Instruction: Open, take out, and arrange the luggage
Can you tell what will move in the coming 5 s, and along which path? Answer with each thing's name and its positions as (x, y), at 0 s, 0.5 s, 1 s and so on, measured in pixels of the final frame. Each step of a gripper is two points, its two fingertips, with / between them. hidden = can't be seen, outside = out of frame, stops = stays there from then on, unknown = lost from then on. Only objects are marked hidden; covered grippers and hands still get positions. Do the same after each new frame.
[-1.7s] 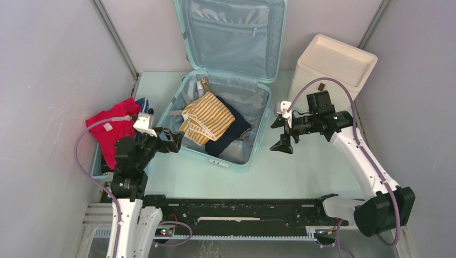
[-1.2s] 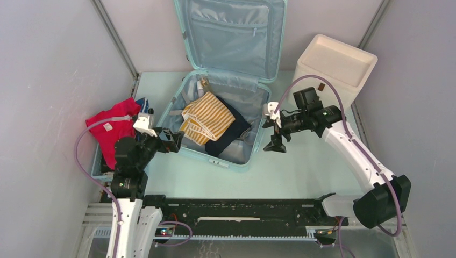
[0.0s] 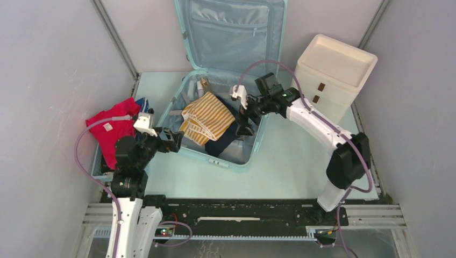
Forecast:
yellow and white striped garment: (207, 118) (207, 118) (207, 118) (207, 118) (207, 117) (209, 115) (216, 112) (224, 109) (223, 116) (221, 118) (219, 121)
robot's left gripper: (163, 128)/(183, 131) (162, 128)/(182, 131) (162, 127)/(182, 131) (162, 128)/(182, 131) (162, 128)/(182, 131) (162, 128)/(182, 131) (165, 125)/(184, 129) (178, 107)/(194, 120) (199, 97)/(210, 116) (215, 101)/(223, 118) (223, 114)/(223, 114)
robot's right gripper: (236, 134)/(239, 117) (224, 121)/(234, 115) (224, 118)/(234, 113) (224, 118)/(231, 116) (228, 117)/(228, 117) (229, 110)/(229, 110) (235, 105)/(235, 105) (237, 94)/(237, 94) (235, 100)/(235, 100) (234, 105)/(234, 105) (234, 107)/(234, 107)

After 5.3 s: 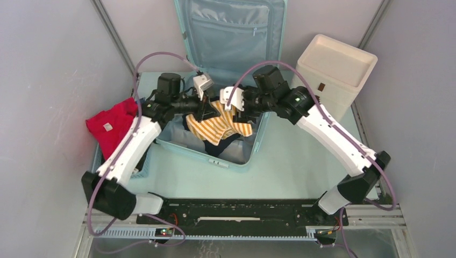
yellow and white striped garment: (217, 122) (198, 122) (177, 125) (163, 128) (155, 129) (141, 123) (127, 115) (124, 121) (121, 123) stops
robot's left gripper: (220, 113)/(220, 113) (193, 112)/(193, 112) (171, 120)/(171, 120) (160, 123)/(160, 123) (152, 125)/(152, 125) (141, 118)/(142, 118) (119, 105)/(119, 105) (108, 125)/(113, 119) (90, 143)/(101, 123) (95, 129)/(101, 121) (110, 138)/(114, 132)
robot's right gripper: (237, 117)/(238, 98) (272, 131)/(276, 107) (271, 149)/(273, 129) (271, 148)/(273, 129) (270, 149)/(272, 130) stops

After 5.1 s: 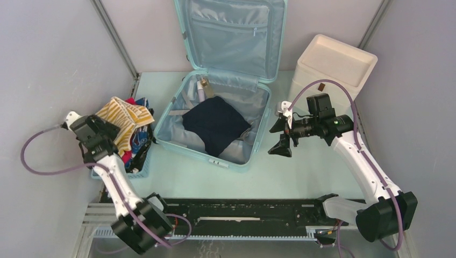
robot's left gripper: (105, 136)/(113, 125) (145, 112)/(158, 104) (169, 129)/(182, 128) (176, 129)/(186, 129) (194, 134)/(205, 134) (197, 131)/(208, 129) (197, 126)/(209, 122) (194, 121)/(208, 119) (180, 115)/(198, 119) (165, 124)/(187, 130) (162, 123)/(183, 128)
robot's right gripper: (268, 151)/(270, 132) (272, 148)/(273, 130) (274, 147)/(276, 129) (273, 146)/(276, 128) (272, 148)/(274, 130) (272, 147)/(275, 129) (271, 148)/(274, 132) (272, 146)/(275, 130) (248, 123)/(251, 107) (225, 112)/(236, 102) (229, 120)/(240, 114)

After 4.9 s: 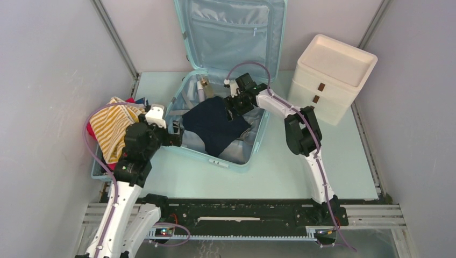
navy blue garment: (217, 124) (217, 123) (217, 122) (217, 123) (218, 124) (222, 126) (226, 128) (232, 123) (239, 117) stops
robot's left gripper: (161, 124)/(183, 128) (163, 123)/(184, 128) (164, 122)/(185, 128) (164, 122)/(185, 128) (166, 123)/(186, 129) (167, 123)/(187, 129) (185, 124)/(201, 136) (198, 111)/(210, 114) (203, 122)/(214, 116) (205, 127)/(217, 117) (215, 123)/(222, 114)
robot's right gripper: (229, 120)/(240, 113) (232, 115)/(233, 114) (232, 110)/(232, 110) (231, 117)/(234, 114) (231, 121)/(234, 118) (231, 112)/(231, 112) (229, 115)/(229, 115) (237, 110)/(237, 110) (246, 98)/(246, 98) stops

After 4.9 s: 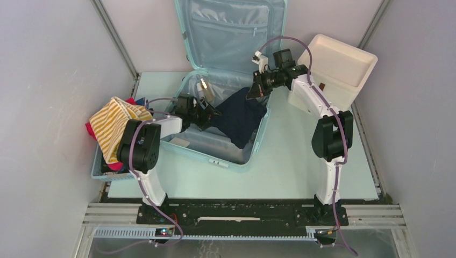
navy blue garment: (239, 117) (240, 117) (241, 118) (233, 118) (220, 119) (202, 117) (177, 109) (151, 100) (116, 116) (111, 128) (106, 131)
robot's left gripper: (213, 124)/(221, 114) (220, 118)/(223, 113) (221, 119)/(226, 112) (222, 112)/(222, 111) (210, 102)/(211, 102) (199, 95)/(200, 95) (182, 81)/(183, 81) (143, 71)/(145, 71) (94, 88)/(96, 87) (91, 110)/(92, 109) (82, 127)/(97, 112)
robot's right gripper: (248, 97)/(248, 97) (248, 97)/(248, 97) (247, 97)/(247, 97) (248, 99)/(248, 99) (247, 103)/(250, 102) (249, 104)/(253, 101) (252, 107)/(256, 104) stops

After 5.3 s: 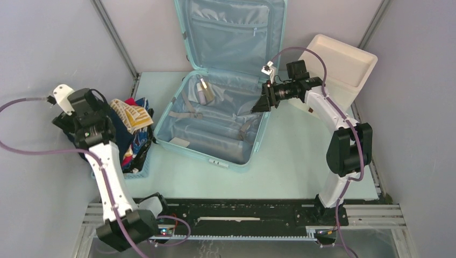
robot's left gripper: (76, 128)/(93, 109) (102, 117)/(120, 103) (116, 117)/(120, 114) (124, 110)/(125, 110) (117, 99)/(134, 87) (150, 83)/(164, 80) (169, 103)/(185, 104) (169, 120)/(186, 121) (169, 123)/(186, 126) stops
robot's right gripper: (252, 111)/(255, 107) (254, 114)/(257, 110) (257, 113)/(260, 110) (259, 112)/(262, 109) (265, 114)/(268, 108) (296, 108)/(306, 95) (303, 102)/(317, 98) (314, 87)/(329, 92) (317, 87)/(329, 92) (320, 88)/(327, 91) (322, 88)/(322, 88)

